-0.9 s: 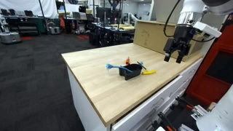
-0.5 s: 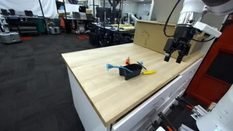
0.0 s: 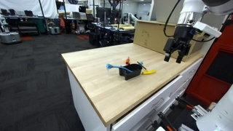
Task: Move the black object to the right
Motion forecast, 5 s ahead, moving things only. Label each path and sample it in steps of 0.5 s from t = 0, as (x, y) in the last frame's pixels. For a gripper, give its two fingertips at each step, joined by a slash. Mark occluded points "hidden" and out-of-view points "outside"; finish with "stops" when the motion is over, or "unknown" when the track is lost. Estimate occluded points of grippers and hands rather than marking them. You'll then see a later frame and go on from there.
gripper: (177, 62)/(167, 61) (177, 62)/(167, 61) (177, 62)/(167, 61) (177, 62)/(167, 61) (177, 62)/(166, 61) (172, 58)/(162, 57) (166, 55)/(156, 55) (161, 53)/(151, 53) (156, 56)/(147, 56) (154, 62)/(144, 63) (152, 67)/(143, 68)

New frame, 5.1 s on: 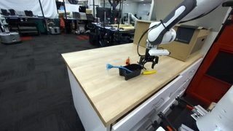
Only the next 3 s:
yellow and black T-shaped tool: (147, 71) (147, 71) (148, 70) (150, 64) (157, 60) (158, 63) (159, 66)
gripper: (152, 68)/(143, 69) (149, 70)/(145, 70) (148, 70)/(146, 70) (149, 64)/(148, 64) (156, 60)/(155, 60) (159, 66)/(158, 65) (163, 66)/(158, 65)

